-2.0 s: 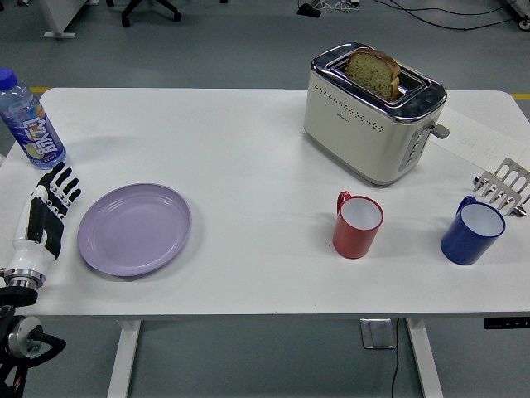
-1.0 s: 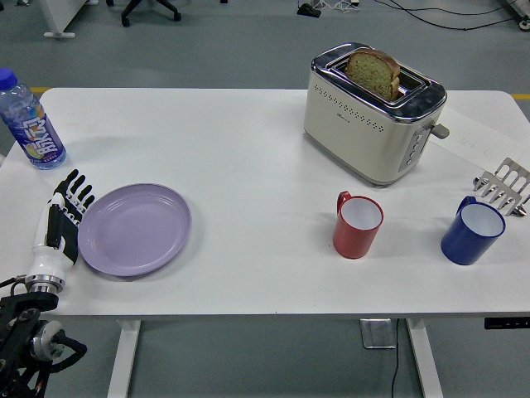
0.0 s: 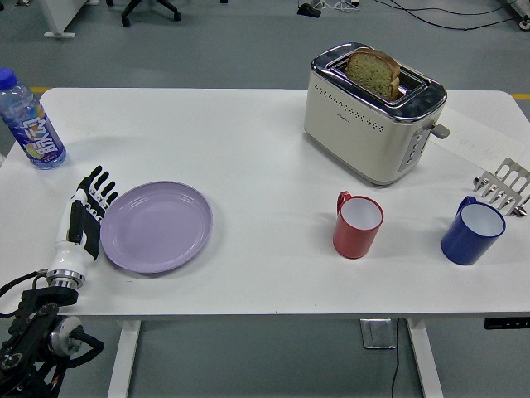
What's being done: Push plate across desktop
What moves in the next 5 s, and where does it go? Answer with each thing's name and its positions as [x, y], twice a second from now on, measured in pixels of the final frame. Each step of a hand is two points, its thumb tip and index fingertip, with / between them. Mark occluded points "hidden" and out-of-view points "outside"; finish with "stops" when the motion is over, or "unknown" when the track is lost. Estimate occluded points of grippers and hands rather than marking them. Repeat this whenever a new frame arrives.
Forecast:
purple plate: [156, 227] [167, 226] [176, 226] [187, 226] [197, 226] [207, 228] [217, 231] [224, 233] [232, 236] [239, 239] [248, 245]
black and white robot hand: [88, 178]/[101, 167] [99, 175]/[113, 164] [110, 174]/[123, 164] [123, 176]/[137, 166] [136, 176]/[150, 166] [146, 175]/[161, 165] [157, 174]/[172, 164] [166, 175]/[181, 165] [175, 175]/[191, 165] [185, 178]/[201, 168] [196, 182]/[212, 172]

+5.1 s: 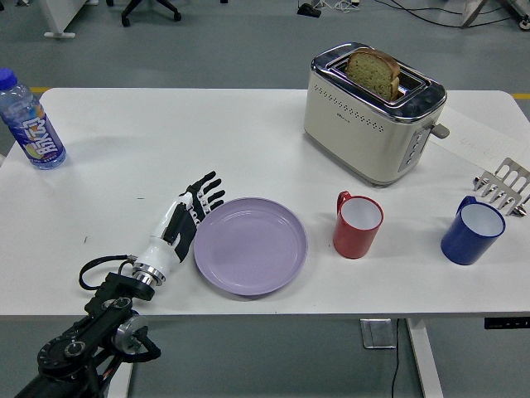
purple plate: [250, 246] [259, 250] [264, 251] [268, 252] stops
black and white robot hand: [198, 182]/[214, 172] [208, 182]/[226, 172] [214, 182]/[233, 173] [221, 182]/[240, 172] [211, 176]/[231, 166] [191, 165]/[211, 154] [136, 147]/[155, 139] [92, 141]/[113, 136] [65, 139]/[89, 133] [45, 137]/[69, 131] [42, 138]/[66, 131]

